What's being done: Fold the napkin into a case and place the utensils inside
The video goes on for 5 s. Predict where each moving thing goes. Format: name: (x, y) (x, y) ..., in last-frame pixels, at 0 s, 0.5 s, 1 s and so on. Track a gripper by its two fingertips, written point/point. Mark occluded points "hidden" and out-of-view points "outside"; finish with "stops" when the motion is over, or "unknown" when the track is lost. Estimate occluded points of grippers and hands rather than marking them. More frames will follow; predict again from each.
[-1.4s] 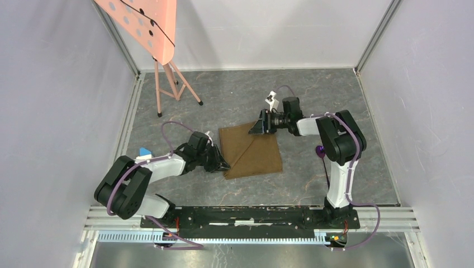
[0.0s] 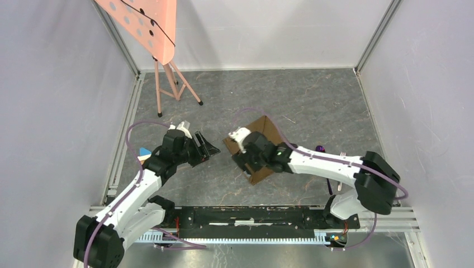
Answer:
robot's left gripper: (209, 157)/(219, 151) (207, 160)/(217, 153) (207, 160)/(217, 153) (205, 164)/(218, 155) (222, 160)/(230, 149) (228, 154)/(234, 143) (231, 151)/(234, 144) (231, 149)/(231, 149) stops
robot's right gripper: (244, 168)/(255, 156) (244, 176)/(249, 169) (244, 179)/(250, 171) (247, 172)/(247, 172) (248, 171)/(248, 171) (250, 170)/(250, 170) (249, 169)/(249, 169) (251, 176)/(252, 173) (244, 177)/(248, 170) (248, 177)/(252, 172) (253, 171)/(253, 171)

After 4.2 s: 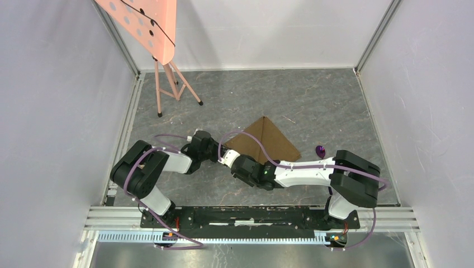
brown cloth napkin: (261, 150) (261, 150) (253, 151) (203, 167) (203, 170) (220, 157) (224, 149) (224, 148) (231, 149) stops
robot's left gripper: (232, 150)/(232, 150) (232, 150)/(232, 150) (226, 148)/(226, 148) (179, 147)/(179, 147) (207, 144)/(207, 144) (237, 131)/(237, 131) (237, 123)/(248, 118) (222, 137)/(236, 134) (213, 154)/(227, 150) (213, 154)/(228, 149) (207, 142)/(220, 134)
robot's right gripper: (247, 176)/(249, 172) (249, 173)/(251, 171) (248, 172)/(248, 172) (198, 183)/(198, 183) (226, 170)/(226, 170) (248, 160)/(248, 160) (253, 162)/(260, 158) (247, 159)/(257, 154) (260, 159)/(260, 159) (258, 163)/(266, 159) (263, 160)/(265, 159)

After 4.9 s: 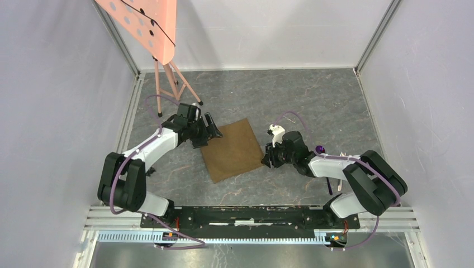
robot's left gripper: (208, 143)/(222, 136) (204, 137)/(217, 129) (197, 145)/(212, 136) (208, 163)/(220, 152) (216, 158)/(225, 148) (214, 157)/(223, 144) (205, 153)/(218, 141) (208, 146)/(222, 136) (196, 147)/(211, 138) (166, 146)/(182, 135) (160, 149)/(177, 138)
robot's right gripper: (262, 161)/(265, 159) (265, 158)/(265, 158) (266, 159)/(266, 159) (266, 159)/(266, 159) (266, 159)/(266, 159) (265, 160)/(266, 159) (263, 157)/(271, 153) (255, 160)/(255, 160) (261, 154)/(270, 147) (227, 178)/(235, 166) (228, 181)/(234, 174)

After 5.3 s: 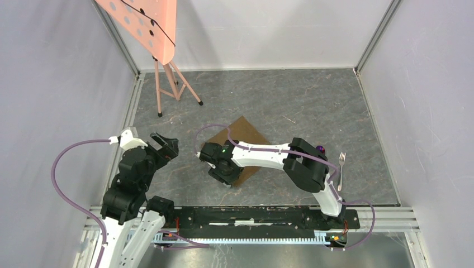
brown cloth napkin: (238, 151) (238, 151) (239, 150) (239, 148) (239, 148) (239, 148) (233, 153) (228, 158) (232, 157) stops
robot's left gripper: (159, 150)/(176, 139) (156, 150)/(173, 139) (166, 152)/(182, 139) (202, 166)/(212, 152) (213, 159)/(218, 150) (209, 154)/(210, 152) (204, 156)/(204, 156) (195, 161)/(195, 161) (212, 148)/(212, 148) (220, 144)/(220, 144) (221, 143)/(221, 143)
robot's right gripper: (231, 186)/(237, 177) (235, 180)/(236, 179) (234, 177)/(234, 177) (238, 176)/(238, 176) (237, 174)/(237, 174) (237, 176)/(237, 176) (231, 182)/(231, 182) (228, 187)/(228, 187) (238, 183)/(238, 183) (243, 179)/(243, 179) (245, 175)/(245, 175)

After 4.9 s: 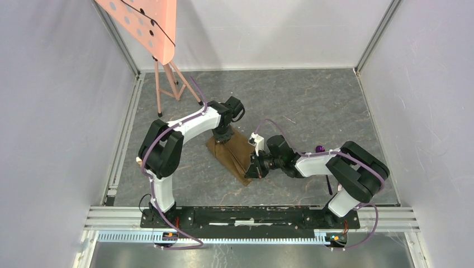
robot's right gripper: (245, 177)/(245, 177) (245, 174)/(245, 174) (244, 174)/(251, 165) (243, 166)/(251, 161) (247, 166)/(249, 165) (250, 168)/(250, 168) (251, 168)/(251, 168) (250, 170)/(250, 170) (251, 170)/(251, 170) (254, 173)/(254, 173) (254, 174)/(256, 172)

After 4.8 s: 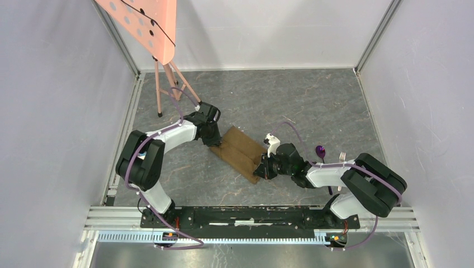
robot's left gripper: (219, 144)/(221, 144) (219, 145)/(221, 144) (219, 145)/(222, 144) (219, 145)/(222, 144) (219, 145)/(222, 144) (219, 145)/(225, 143) (218, 145)/(224, 144) (216, 150)/(220, 149) (220, 149)/(225, 147) (220, 156)/(225, 154) (216, 147)/(221, 145)
robot's right gripper: (254, 173)/(254, 173) (251, 164)/(261, 158) (227, 161)/(231, 159) (228, 168)/(231, 165) (241, 181)/(245, 177) (245, 179)/(249, 175) (245, 179)/(248, 175) (246, 179)/(249, 176) (245, 173)/(249, 169) (246, 177)/(250, 174) (223, 163)/(228, 157)

